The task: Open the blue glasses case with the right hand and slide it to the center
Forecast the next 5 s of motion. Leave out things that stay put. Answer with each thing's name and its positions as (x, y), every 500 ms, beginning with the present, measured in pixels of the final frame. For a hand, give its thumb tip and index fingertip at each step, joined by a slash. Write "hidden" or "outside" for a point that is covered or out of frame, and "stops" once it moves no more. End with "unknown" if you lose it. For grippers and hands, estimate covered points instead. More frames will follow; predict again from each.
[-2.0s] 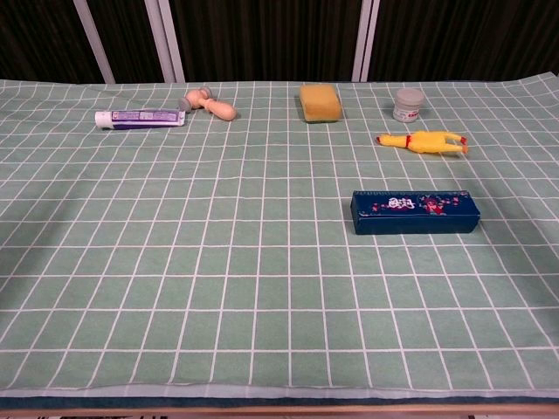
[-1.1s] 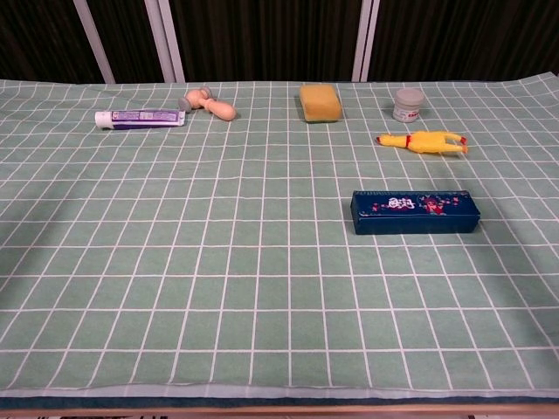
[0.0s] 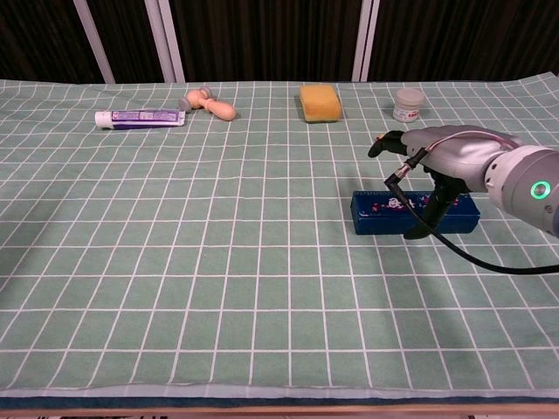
blue glasses case: (415, 212) (415, 212) (415, 212) (415, 213) (415, 213) (415, 213) (416, 214) (413, 208) (409, 203) stops
right robot hand: (405, 236)/(369, 155) (399, 236)/(367, 175) (392, 238)/(362, 186) (392, 236)/(363, 194) (394, 232)/(364, 196) (393, 230)/(365, 197) (393, 226)/(367, 197) (369, 197)/(346, 168) (350, 161)/(325, 123) (384, 183)/(352, 139) (413, 229)/(382, 195)

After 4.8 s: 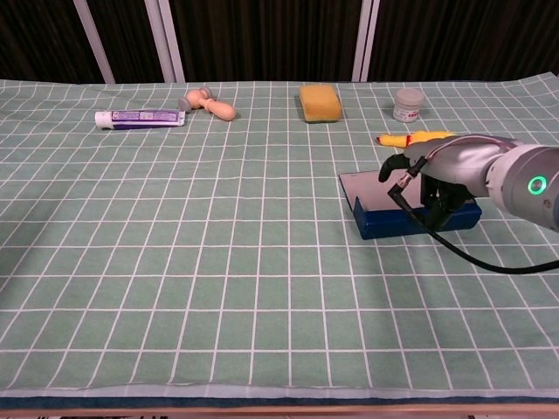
blue glasses case: (409, 203) (404, 208) (421, 223) (447, 240) (487, 244) (503, 239) (507, 230) (506, 225) stops
round wire-frame glasses: hidden hidden hidden (463, 227) (490, 223) (495, 218) (495, 211) (494, 206) stops
right robot hand: (416, 218)/(382, 181) (410, 245)/(382, 216) (459, 258)/(432, 228) (517, 259)/(493, 231) (543, 235)/(534, 216) (544, 234)/(532, 209) (537, 225)/(524, 207) (519, 216)/(507, 200) (512, 191)/(497, 167) (506, 181)/(494, 161) (499, 185)/(490, 174)

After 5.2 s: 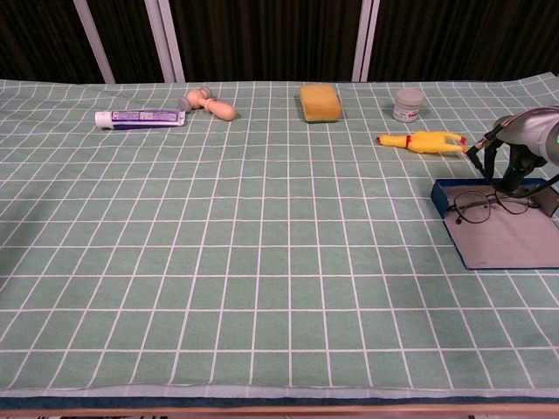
blue glasses case: (505, 223) (505, 225) (499, 228) (477, 232) (425, 233) (371, 216) (346, 206) (328, 196) (326, 182) (328, 177) (329, 172)
round wire-frame glasses: (493, 205) (493, 206) (488, 207) (463, 210) (412, 213) (361, 193) (337, 185) (320, 175) (317, 163) (323, 162) (354, 227)
right robot hand: (497, 185)/(488, 176) (500, 189)/(492, 180) (495, 193)/(487, 184) (469, 196)/(461, 185) (416, 198)/(408, 187) (368, 180)/(360, 168) (345, 173)/(337, 156) (326, 164)/(318, 145) (323, 152)/(315, 132) (326, 147)/(319, 127) (326, 141)/(321, 120)

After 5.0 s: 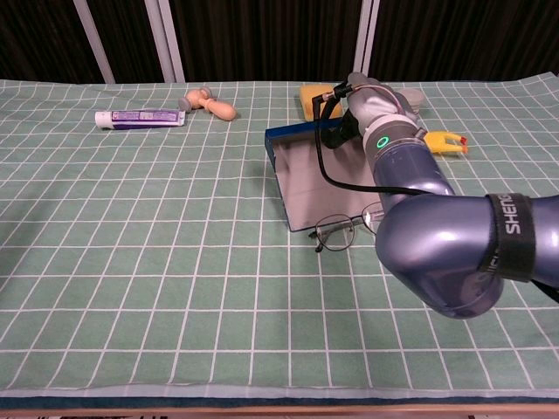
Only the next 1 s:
blue glasses case: (329, 172) (318, 163) (315, 166)
right robot hand: (326, 141)/(321, 120) (314, 133)/(311, 113) (307, 141)/(308, 119)

